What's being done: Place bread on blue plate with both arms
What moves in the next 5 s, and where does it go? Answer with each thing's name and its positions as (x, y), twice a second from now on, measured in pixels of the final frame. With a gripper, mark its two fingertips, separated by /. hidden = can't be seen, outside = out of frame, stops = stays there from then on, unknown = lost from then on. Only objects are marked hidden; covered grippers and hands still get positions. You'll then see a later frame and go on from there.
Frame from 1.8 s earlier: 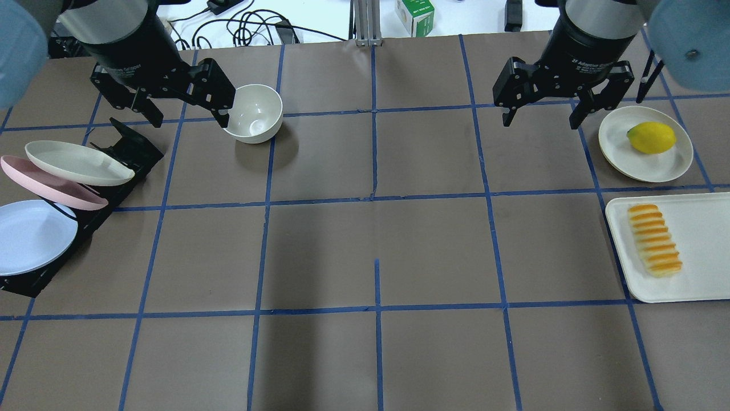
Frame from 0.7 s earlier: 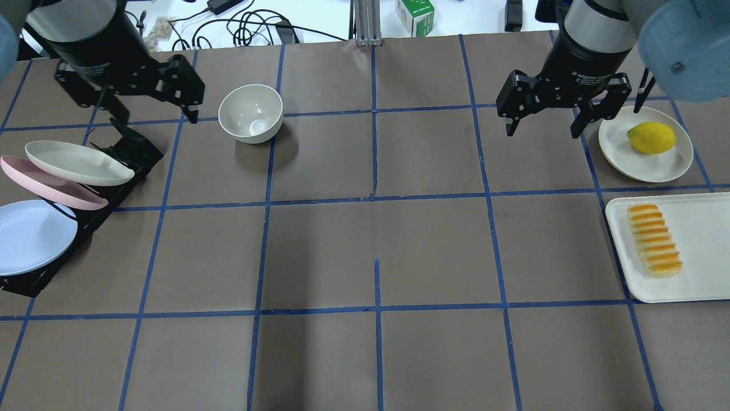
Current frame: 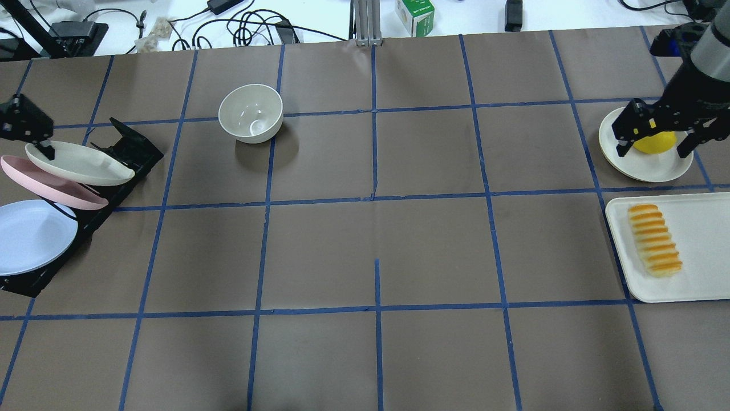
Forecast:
striped bread loaf: (655, 240) (655, 240) (655, 240) (655, 240) (657, 238) (663, 234) (668, 230) (670, 195) (623, 174) (577, 161) (539, 160)
blue plate: (25, 237) (25, 237) (25, 237) (25, 237) (24, 239) (22, 242) (21, 245) (15, 233) (21, 233) (83, 215) (231, 191)
robot's left gripper: outside/(45, 161) outside outside outside outside outside outside outside outside outside (192, 192)/(192, 192)
robot's right gripper: (621, 154)/(678, 155) (651, 190)/(703, 190) (648, 216)/(694, 214) (640, 226)/(683, 225) (636, 231)/(677, 230) (641, 234)/(664, 234) (658, 223)/(665, 223) (666, 184)/(672, 184) (625, 156)/(631, 156) (571, 151)/(576, 152) (535, 150)/(541, 150)

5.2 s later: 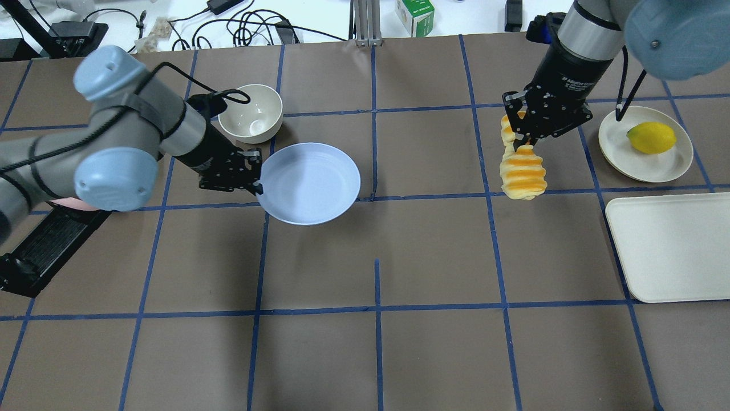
striped bread loaf: (521, 160) (478, 168) (434, 176) (399, 186) (389, 203) (380, 220) stops
blue plate: (308, 184) (337, 194) (365, 204) (387, 212) stops
robot's left gripper: (256, 192)/(256, 192) (322, 202)/(322, 202) (330, 207)/(337, 206) (264, 178)/(304, 168) (197, 146)/(251, 142) (168, 131)/(228, 132) (176, 132)/(235, 133) (177, 137)/(235, 138) (177, 140)/(236, 141) (175, 134)/(234, 136) (176, 129)/(235, 130)
robot's right gripper: (518, 150)/(524, 150) (484, 150)/(489, 151) (430, 156)/(435, 156) (392, 167)/(396, 167) (374, 185)/(379, 186) (377, 206)/(382, 206) (376, 214)/(382, 215) (364, 208)/(403, 208) (389, 184)/(434, 184) (471, 147)/(524, 150) (511, 142)/(571, 148)

